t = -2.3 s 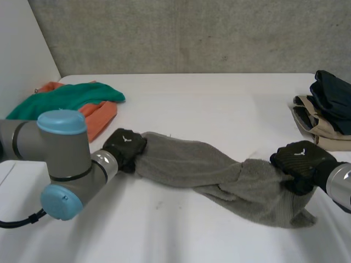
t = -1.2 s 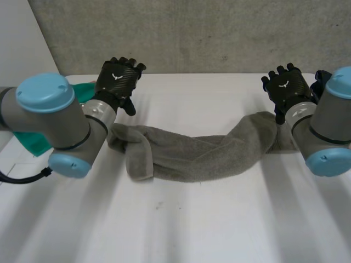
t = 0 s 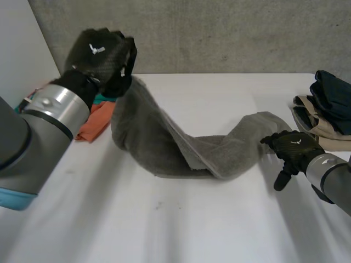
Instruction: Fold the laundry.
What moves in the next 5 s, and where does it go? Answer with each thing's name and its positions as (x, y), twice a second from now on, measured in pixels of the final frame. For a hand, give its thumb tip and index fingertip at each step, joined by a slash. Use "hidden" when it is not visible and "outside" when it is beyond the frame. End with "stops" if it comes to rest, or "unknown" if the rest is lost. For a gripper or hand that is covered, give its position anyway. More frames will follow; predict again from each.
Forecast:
gray towel: (189, 140) (184, 129) (252, 151) (247, 167) (244, 153) (217, 167) (203, 25) (208, 127) (206, 122) (198, 113) (206, 137)
left robot hand: (126, 88)/(132, 74) (127, 49)/(127, 42) (104, 107)/(110, 98) (179, 163)/(195, 116) (197, 163)/(207, 145) (137, 144)/(148, 126) (118, 8)/(122, 0) (135, 116)/(141, 99) (119, 104)/(126, 85) (114, 90)/(120, 71) (112, 118)/(120, 99)
right robot hand: (278, 188)/(262, 141) (224, 175)/(222, 138) (303, 96)/(291, 81) (265, 134)/(254, 121) (277, 101)/(265, 81) (273, 152)/(253, 137) (288, 10)/(285, 0) (265, 144)/(263, 119) (280, 159)/(278, 133) (295, 132)/(291, 114) (320, 133)/(307, 118)

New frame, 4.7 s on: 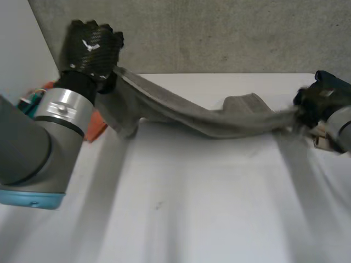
gray towel: (195, 110) (214, 155) (206, 80) (205, 84) (210, 141) (207, 154) (204, 152) (202, 152) (196, 146) (194, 144) (192, 144)
left robot hand: (112, 85)/(118, 66) (111, 140)/(122, 122) (104, 95)/(112, 76) (102, 103)/(109, 85) (104, 146)/(113, 131) (117, 136)/(126, 117) (125, 133)/(139, 103) (115, 137)/(124, 121) (106, 117)/(117, 99) (94, 109)/(106, 89) (90, 108)/(103, 86)
right robot hand: (302, 122)/(296, 107) (332, 140)/(314, 126) (320, 82)/(310, 64) (316, 90)/(306, 73) (315, 142)/(303, 128) (294, 138)/(285, 121) (286, 132)/(276, 103) (283, 148)/(269, 117) (278, 143)/(261, 109) (285, 131)/(270, 107) (252, 147)/(229, 116)

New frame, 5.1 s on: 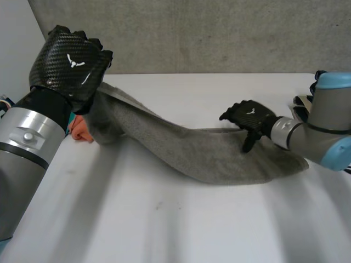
gray towel: (192, 144) (184, 127) (208, 149) (205, 58) (206, 74) (210, 126) (214, 178) (213, 172) (212, 167) (211, 163) (209, 165)
left robot hand: (89, 108)/(102, 85) (76, 96)/(89, 68) (93, 122)/(104, 102) (78, 28)/(84, 22) (71, 61)/(79, 54) (70, 133)/(81, 122) (69, 205)/(82, 189) (81, 190)/(98, 163) (94, 174)/(113, 138) (106, 160)/(128, 115) (116, 154)/(139, 106)
right robot hand: (246, 150)/(221, 118) (255, 108)/(246, 95) (319, 133)/(300, 118) (335, 29)/(326, 26) (341, 60)/(335, 56) (346, 136)/(339, 125) (350, 211)/(343, 195) (340, 204)/(329, 181) (329, 197)/(315, 167) (316, 191)/(298, 155) (289, 191)/(270, 150)

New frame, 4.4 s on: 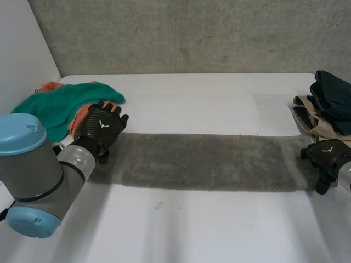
gray towel: (211, 162) (209, 165) (207, 167) (203, 168) (194, 166) (191, 172) (191, 175) (186, 174) (181, 162) (258, 128) (336, 94)
left robot hand: (104, 161)/(126, 117) (114, 155)/(137, 108) (124, 149)/(148, 98) (132, 144)/(157, 91) (141, 146)/(164, 92) (170, 160)/(186, 108) (169, 193)/(184, 144) (197, 163)/(242, 101) (194, 162)/(237, 101) (192, 149)/(234, 86) (191, 136)/(231, 71)
right robot hand: (321, 191)/(303, 156) (294, 191)/(275, 151) (268, 190)/(247, 147) (237, 185)/(216, 144) (205, 167)/(187, 138) (223, 169)/(212, 118) (222, 193)/(206, 148) (207, 213)/(182, 165) (202, 181)/(185, 149) outside outside

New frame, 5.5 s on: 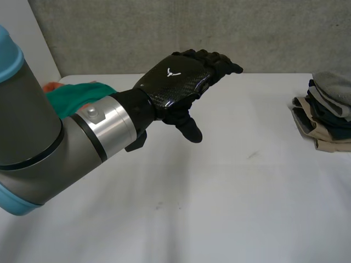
orange towel: (81, 111) (81, 111) (82, 111) (77, 81) (116, 93) (186, 146) (197, 155) (181, 149) (184, 146) (188, 145) (205, 136)
green towel: (56, 112) (56, 112) (56, 111) (54, 106) (74, 113) (111, 129) (121, 129) (103, 114) (74, 128) (75, 130) (82, 132)
left robot hand: (198, 140)/(241, 71) (100, 117)/(121, 68) (72, 135)/(86, 108) (65, 66)/(74, 49) (109, 46)/(120, 11) (198, 89)/(214, 21) (125, 112)/(140, 68) (76, 94)/(82, 73) (42, 84)/(40, 41) (101, 134)/(113, 103) (91, 120)/(98, 97)
right robot hand: outside (268, 110)/(253, 53) (263, 157)/(241, 108) (265, 163)/(243, 115) (276, 160)/(258, 112) (294, 153)/(282, 104) (277, 163)/(259, 117) (240, 170)/(224, 144) (235, 169)/(218, 144) (240, 168)/(223, 144) (263, 145)/(246, 121)

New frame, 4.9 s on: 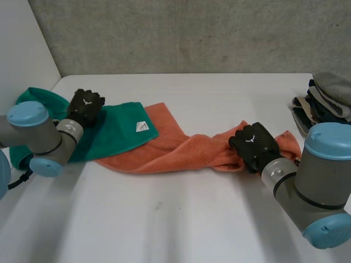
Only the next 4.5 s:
orange towel: (193, 145) (255, 101) (255, 151) (249, 163) (248, 164) (247, 161) (246, 157) (246, 155) stops
green towel: (78, 131) (98, 134) (88, 133) (88, 133) (85, 132) (73, 122) (60, 113) (58, 111) stops
left robot hand: (95, 122)/(103, 102) (73, 115)/(77, 78) (137, 156)/(151, 119) (141, 148)/(151, 124) (148, 147)/(158, 122) (151, 154)/(163, 118) (154, 161)/(167, 115) (175, 167)/(182, 124) (200, 173)/(198, 138) (225, 179)/(215, 151)
right robot hand: (248, 168)/(231, 144) (321, 50)/(306, 30) (310, 103)/(296, 83) (302, 133)/(287, 115) (295, 140)/(281, 122) (282, 128)/(268, 109) (270, 116)/(255, 96) (267, 112)/(254, 92) (267, 109)/(256, 90) (267, 107)/(257, 88)

